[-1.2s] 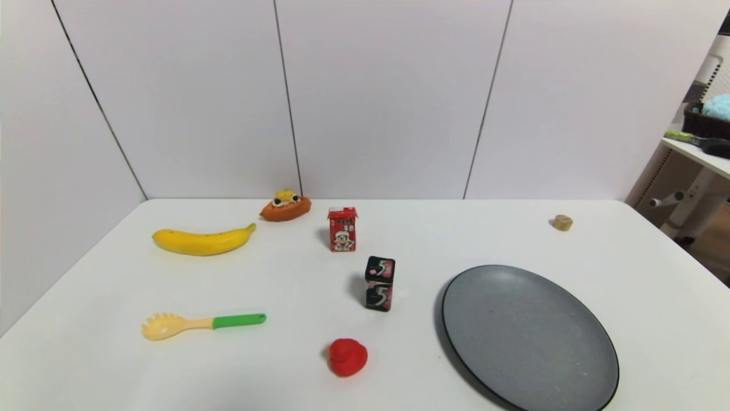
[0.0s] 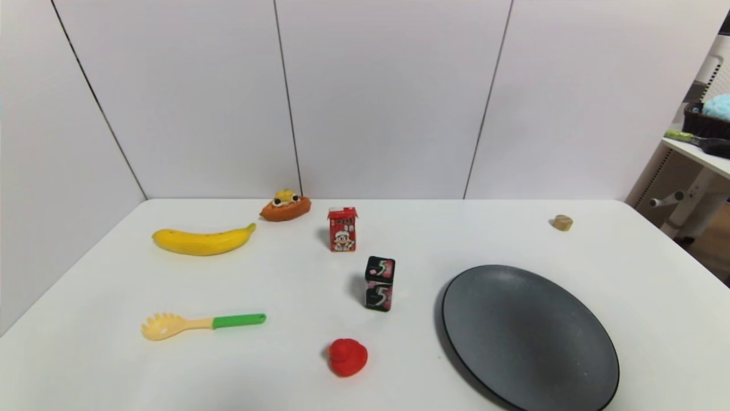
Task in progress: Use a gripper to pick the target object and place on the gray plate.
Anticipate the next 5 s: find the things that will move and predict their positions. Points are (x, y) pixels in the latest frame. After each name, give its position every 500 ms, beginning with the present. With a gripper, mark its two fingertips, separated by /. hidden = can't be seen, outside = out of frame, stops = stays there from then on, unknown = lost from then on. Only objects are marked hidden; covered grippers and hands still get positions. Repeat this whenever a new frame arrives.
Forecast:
small round wooden block: (562, 223) (562, 223) (562, 223) (562, 223) (562, 223) (562, 223) (562, 223) (562, 223) (562, 223) (569, 214) (577, 205)
robot's right gripper: outside (623, 87)/(678, 91) (568, 165)/(609, 161) (550, 199)/(589, 190) (545, 217)/(585, 208) (543, 218)/(582, 209) (546, 216)/(585, 208) (548, 220)/(587, 212) (553, 221)/(582, 215) (562, 219)/(572, 217) (570, 204)/(581, 201)

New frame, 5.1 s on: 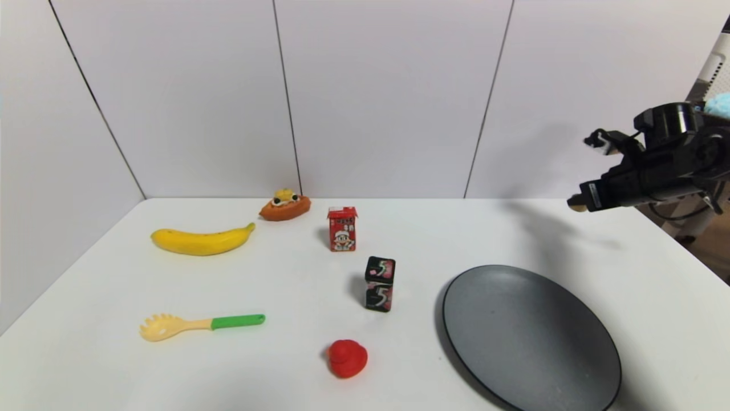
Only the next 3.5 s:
small round wooden block: (578, 203) (570, 245) (581, 331) (550, 327) (531, 330) (517, 340) stops
robot's right gripper: (573, 200)/(583, 198) (564, 232)/(574, 227) (576, 342)/(584, 330) (545, 327)/(551, 315) (523, 321)/(529, 311) (518, 314)/(536, 287) (568, 293)/(599, 256) (698, 346)/outside

